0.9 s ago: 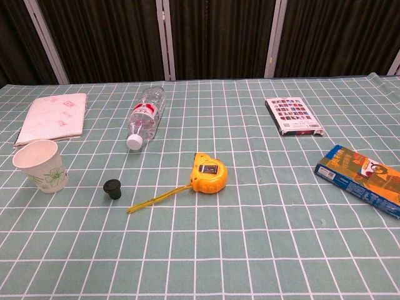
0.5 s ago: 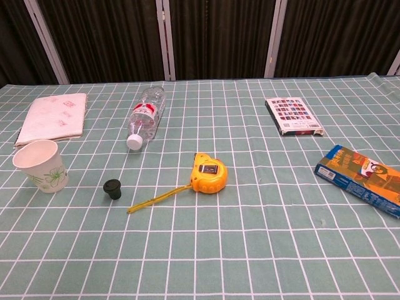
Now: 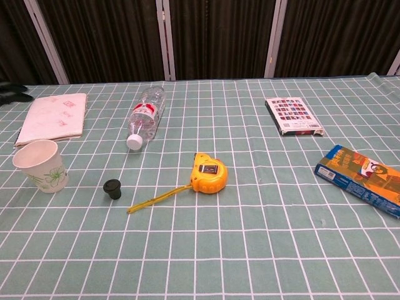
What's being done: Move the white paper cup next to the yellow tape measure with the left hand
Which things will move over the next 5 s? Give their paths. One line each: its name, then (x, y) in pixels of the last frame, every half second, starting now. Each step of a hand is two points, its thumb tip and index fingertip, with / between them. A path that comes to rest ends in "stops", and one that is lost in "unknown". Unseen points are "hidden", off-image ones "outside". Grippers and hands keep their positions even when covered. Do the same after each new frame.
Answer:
white paper cup with flowers: (42, 166) (42, 166) (43, 166) (44, 156) (50, 160) (57, 160) (63, 156) (64, 156) (64, 154) (82, 140) (104, 144)
left robot hand: (0, 147)/(34, 99) (32, 184)/(102, 141) (34, 183)/(84, 154) (38, 172)/(57, 146) (45, 173)/(62, 145) (44, 175)/(71, 135) (40, 176)/(89, 131) (55, 178)/(104, 147) (59, 174)/(89, 153) (80, 148)/(94, 124) (104, 142)/(109, 115)

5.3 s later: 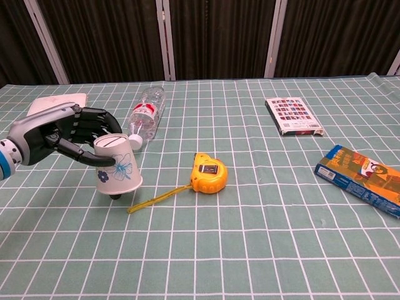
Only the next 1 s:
white paper cup with flowers: (117, 165) (114, 172) (114, 181)
left robot hand: (116, 162)/(122, 136) (114, 169)/(123, 143) (101, 168)/(116, 119)

